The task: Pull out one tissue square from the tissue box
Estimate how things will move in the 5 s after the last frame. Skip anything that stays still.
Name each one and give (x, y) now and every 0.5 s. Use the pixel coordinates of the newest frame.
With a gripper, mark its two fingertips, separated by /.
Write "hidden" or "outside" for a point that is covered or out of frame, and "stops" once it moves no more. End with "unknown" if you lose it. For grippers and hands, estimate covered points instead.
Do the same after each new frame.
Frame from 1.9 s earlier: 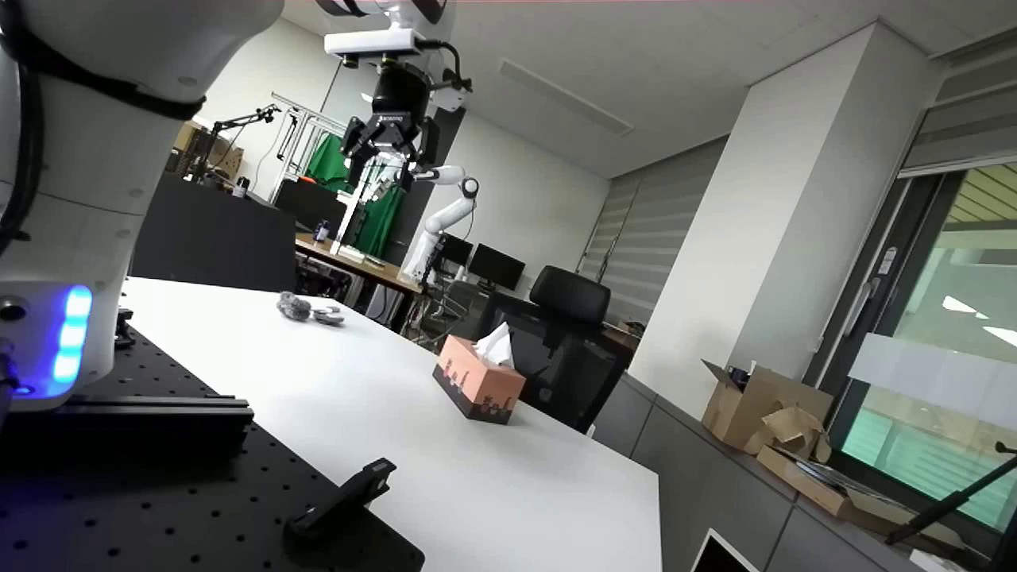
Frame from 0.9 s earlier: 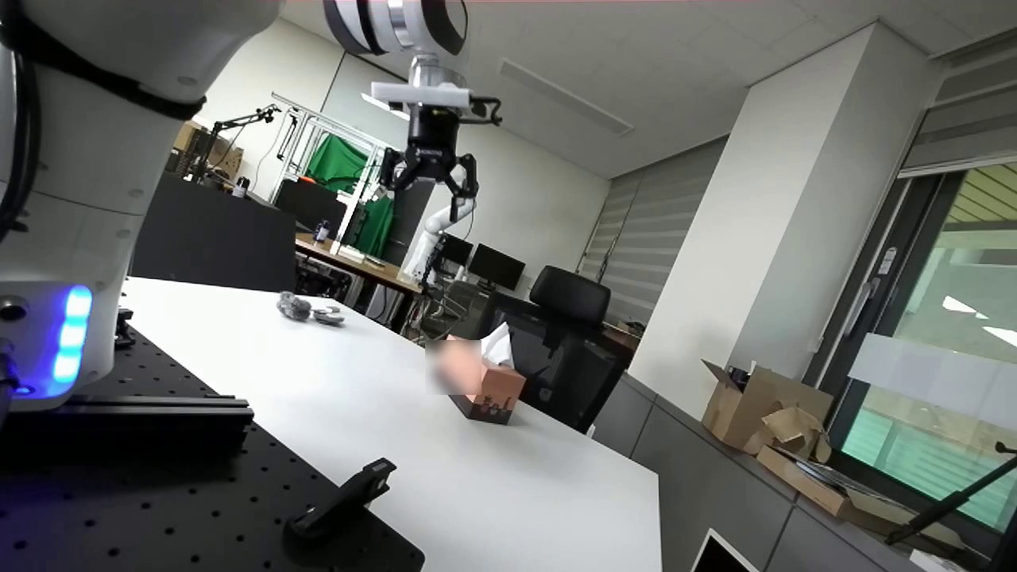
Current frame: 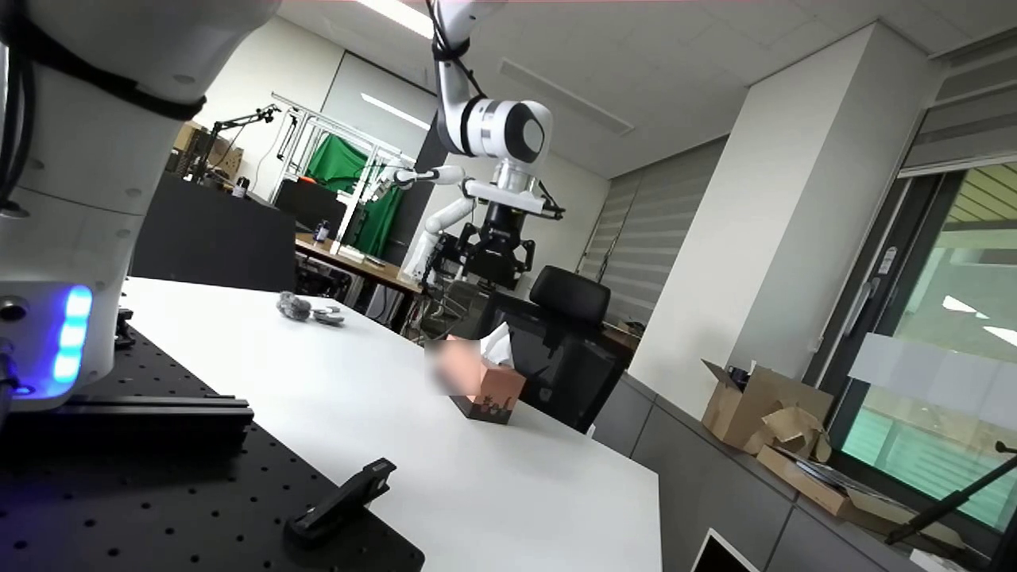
gripper: (508, 288)/(467, 276) (511, 291)/(471, 278) (510, 291)/(471, 278) (510, 291)/(471, 278) (510, 291)/(471, 278) (512, 292)/(473, 280) (536, 304)/(499, 292) (535, 319)/(503, 308) (521, 328)/(493, 318) (516, 333)/(489, 325) (515, 334)/(488, 326)

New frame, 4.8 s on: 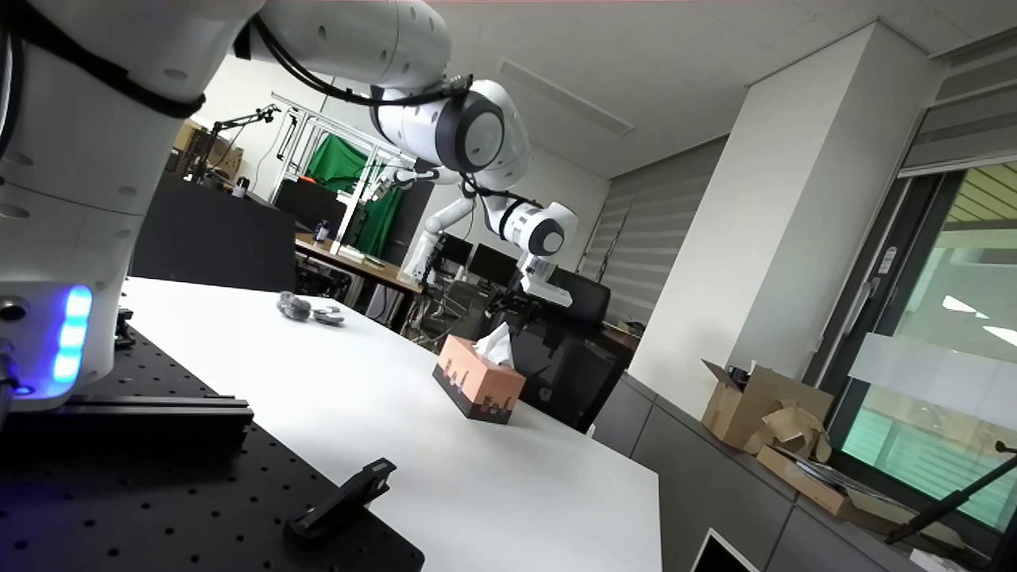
gripper: (515, 334)/(488, 326) (515, 334)/(488, 326) (512, 336)/(486, 329) (522, 338)/(499, 333) (519, 337)/(496, 336) (513, 334)/(490, 332) (510, 336)/(487, 335) (500, 338)/(477, 334) (504, 335)/(490, 331) (495, 331)/(493, 330) (501, 321)/(501, 321)

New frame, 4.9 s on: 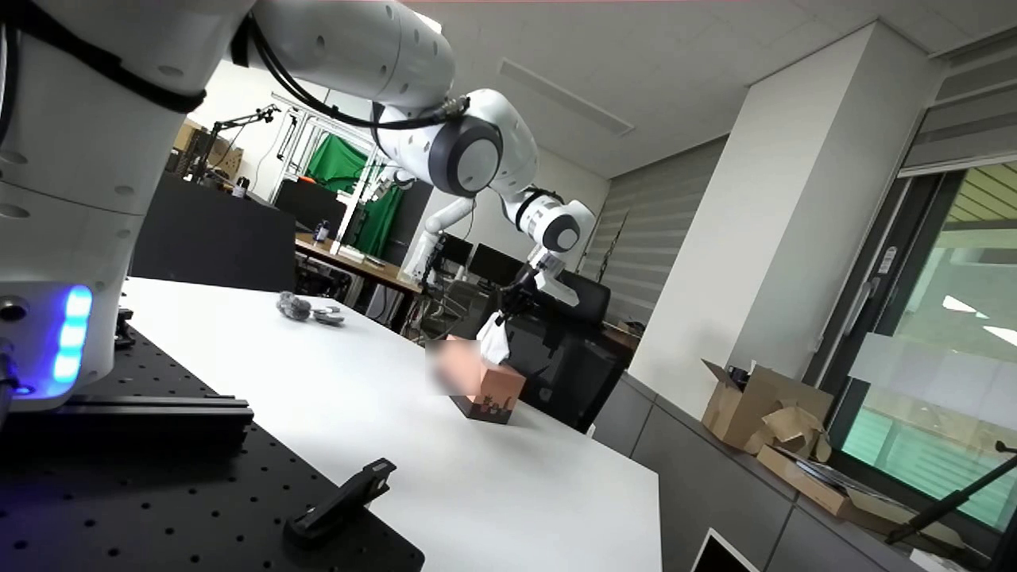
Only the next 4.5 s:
white tissue: (493, 340) (491, 313) (489, 287) (485, 264) (437, 292) (410, 307) (383, 322) (360, 337) (358, 351) (355, 365)
gripper: (499, 325)/(499, 325) (514, 290)/(514, 290) (517, 250)/(517, 250) (498, 228)/(498, 228) (449, 260)/(449, 260) (403, 273)/(403, 272) (394, 269)/(394, 269) (385, 289)/(385, 289) (374, 321)/(374, 320) (381, 323)/(376, 319)

